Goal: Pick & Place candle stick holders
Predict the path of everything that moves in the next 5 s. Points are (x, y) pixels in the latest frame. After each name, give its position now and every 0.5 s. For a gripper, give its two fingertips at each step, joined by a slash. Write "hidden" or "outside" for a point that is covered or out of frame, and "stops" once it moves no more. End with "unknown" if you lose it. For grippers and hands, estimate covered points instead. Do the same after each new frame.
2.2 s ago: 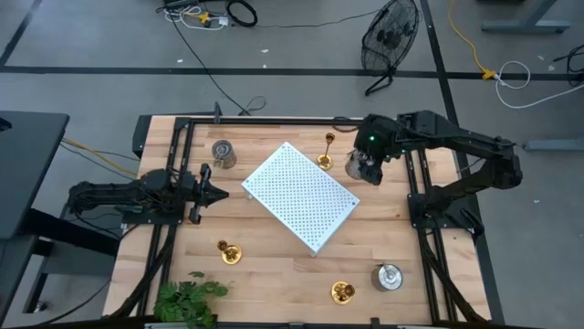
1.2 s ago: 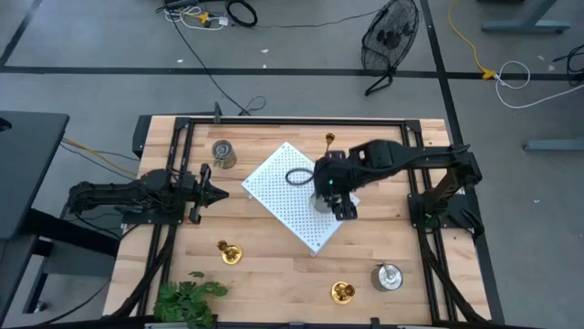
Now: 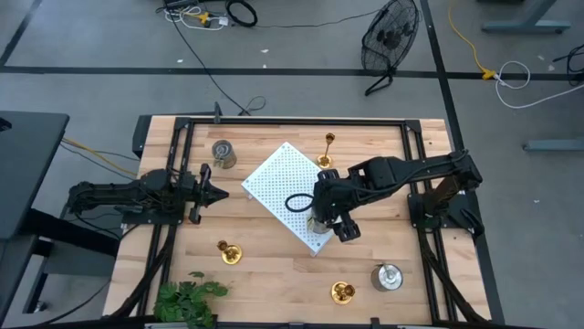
robot's right gripper: (328, 227)/(320, 202) (325, 223)/(318, 198) (322, 227)/(316, 202) (321, 232)/(313, 207) (320, 230)/(311, 206) stops

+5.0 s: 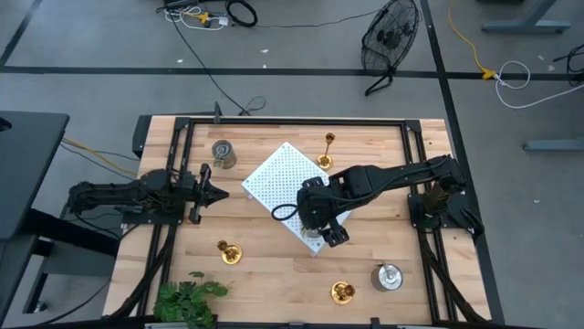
robot's right gripper: (319, 234)/(308, 208) (318, 234)/(307, 208) (317, 232)/(306, 205) (316, 231)/(306, 203) (315, 213)/(309, 185) (314, 209)/(308, 180) stops

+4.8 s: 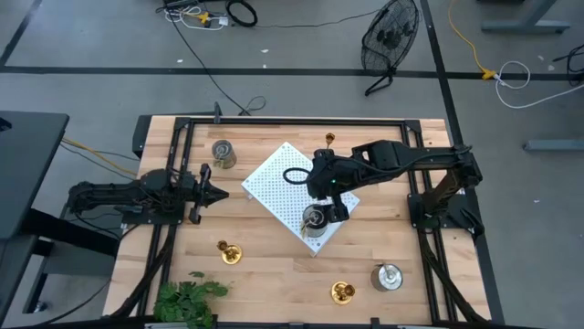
robot's right gripper: (315, 208)/(309, 179) (315, 208)/(309, 179) (318, 209)/(312, 180) (322, 209)/(316, 180) (326, 217)/(319, 188) (342, 223)/(335, 196) (349, 227)/(341, 200) (370, 242)/(357, 215) (398, 271)/(380, 246) (403, 288)/(383, 264) (403, 285)/(389, 259)

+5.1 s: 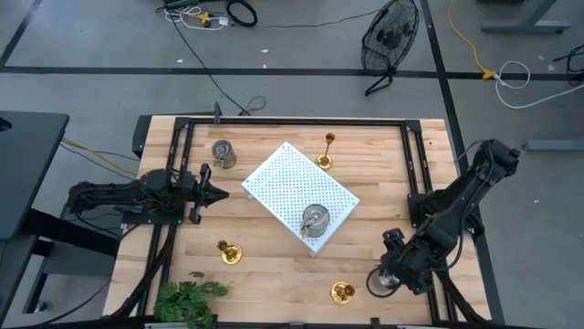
robot's right gripper: (402, 284)/(389, 259) (396, 288)/(385, 261) (398, 291)/(381, 266) (406, 291)/(381, 274) (403, 287)/(378, 274) stops

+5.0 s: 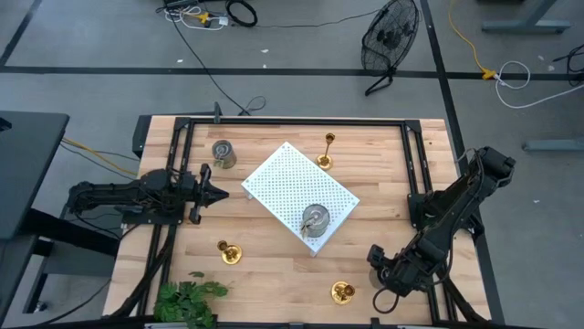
silver metal canister: (384, 277) (384, 277) (384, 277) (384, 277) (384, 277) (389, 270) (397, 257) (416, 241) (380, 213) (352, 195) (340, 199)
robot's right gripper: (400, 284)/(376, 270) (399, 285)/(376, 271) (399, 285)/(376, 271) (399, 285)/(376, 271) (399, 285)/(377, 271) (401, 279)/(380, 264) (403, 272)/(382, 253) (402, 244)/(385, 223) (382, 216)/(371, 192) (359, 205)/(347, 182) (349, 209)/(335, 188)

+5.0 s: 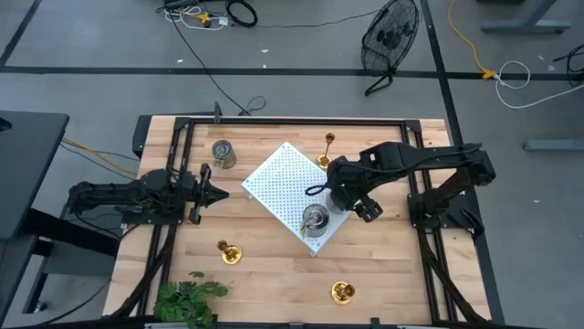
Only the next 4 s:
robot's right gripper: (349, 209)/(335, 188) (345, 209)/(332, 187) (343, 210)/(331, 188) (342, 211)/(330, 189) (342, 212)/(330, 188) (342, 212)/(330, 188) (342, 211)/(330, 186) (346, 208)/(335, 181) (358, 232)/(341, 205)

